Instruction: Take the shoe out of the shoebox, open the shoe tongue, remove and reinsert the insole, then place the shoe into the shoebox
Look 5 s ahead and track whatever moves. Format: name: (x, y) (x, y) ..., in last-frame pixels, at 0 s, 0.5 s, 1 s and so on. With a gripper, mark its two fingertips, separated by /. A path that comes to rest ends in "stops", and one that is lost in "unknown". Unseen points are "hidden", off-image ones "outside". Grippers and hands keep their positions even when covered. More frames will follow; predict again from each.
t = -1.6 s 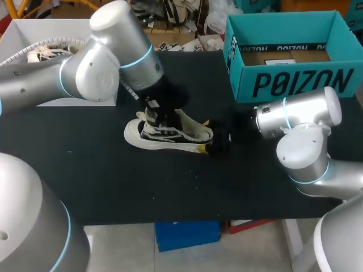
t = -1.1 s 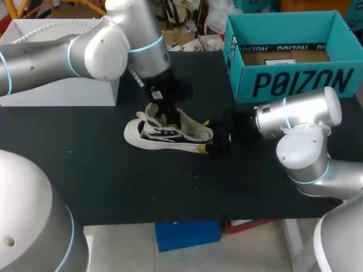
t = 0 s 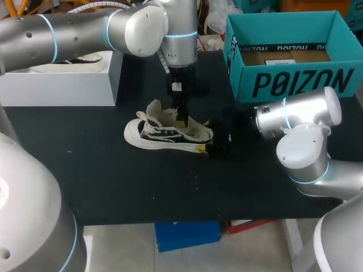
robot's left gripper: (184, 129)/(184, 129) (177, 133)/(177, 133) (177, 138)/(177, 138) (178, 142)/(178, 142) (180, 143)/(180, 143) (181, 139)/(179, 145) (178, 137)/(178, 143) (176, 135)/(176, 142) (174, 132)/(175, 139) (176, 137)/(176, 139) (178, 135)/(178, 136)

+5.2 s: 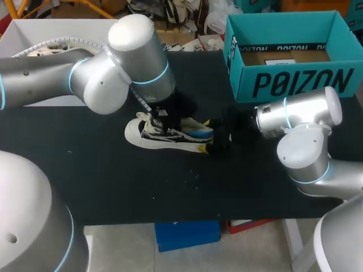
blue insole: (176, 133) (181, 132) (184, 132) (187, 132) (189, 131) (197, 119) (200, 111) (205, 104) (210, 88) (205, 86) (201, 84)
robot's left gripper: (180, 133)/(180, 133) (184, 134)/(184, 135) (197, 128)/(191, 141) (202, 129)/(199, 136) (202, 135)/(201, 136) (205, 119)/(204, 120) (208, 105)/(207, 106) (210, 93)/(210, 95) (210, 71)/(209, 72) (205, 59)/(204, 60) (196, 60)/(195, 61)

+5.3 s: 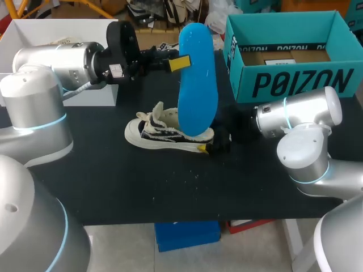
robot's right gripper: (197, 148)/(200, 131) (197, 148)/(200, 131) (206, 147)/(208, 125) (206, 145)/(208, 123) (200, 142)/(201, 119) (197, 143)/(198, 120) (191, 141)/(194, 120) (189, 139)/(193, 119) (190, 141)/(194, 119) (197, 145)/(201, 124) (197, 148)/(202, 127)

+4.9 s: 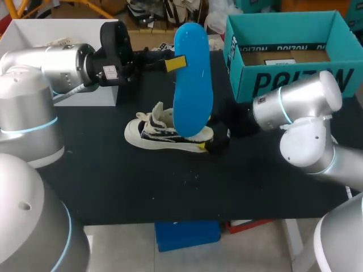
black and white canvas sneaker: (169, 132) (169, 132) (169, 132) (169, 132) (169, 132) (169, 132) (167, 130) (156, 121) (157, 113) (162, 107) (162, 102)
robot's right gripper: (197, 147)/(202, 126) (200, 151)/(205, 131) (209, 138)/(212, 118) (193, 131)/(195, 110) (182, 132)/(184, 110) (174, 134)/(176, 113) (173, 128)/(174, 121) (142, 101)/(142, 101) (152, 104)/(152, 104) (157, 95)/(156, 94) (160, 86)/(160, 86)

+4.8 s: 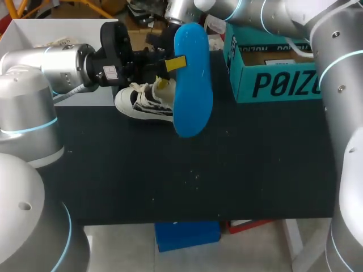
black and white canvas sneaker: (162, 103) (163, 100) (163, 98) (165, 97) (167, 95) (173, 97) (175, 101) (174, 104) (174, 106) (174, 108) (175, 112)
robot's right gripper: (157, 89)/(157, 89) (161, 84)/(161, 83) (162, 86)/(162, 86) (166, 82)/(165, 82) (165, 82)/(165, 82) (171, 78)/(171, 78) (174, 82)/(174, 82) (175, 84)/(175, 84) (176, 84)/(176, 84) (177, 90)/(178, 90) (180, 96)/(180, 96)

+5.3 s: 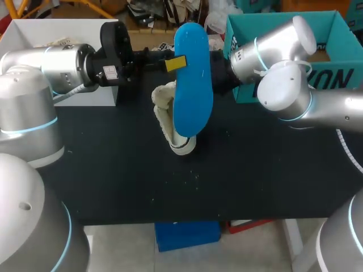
robot's right gripper: (181, 98)/(182, 98) (176, 95)/(191, 100) (182, 94)/(204, 97) (196, 98)/(220, 99) (201, 97)/(227, 95) (204, 100)/(230, 96) (208, 102)/(234, 95) (208, 104)/(235, 100) stops

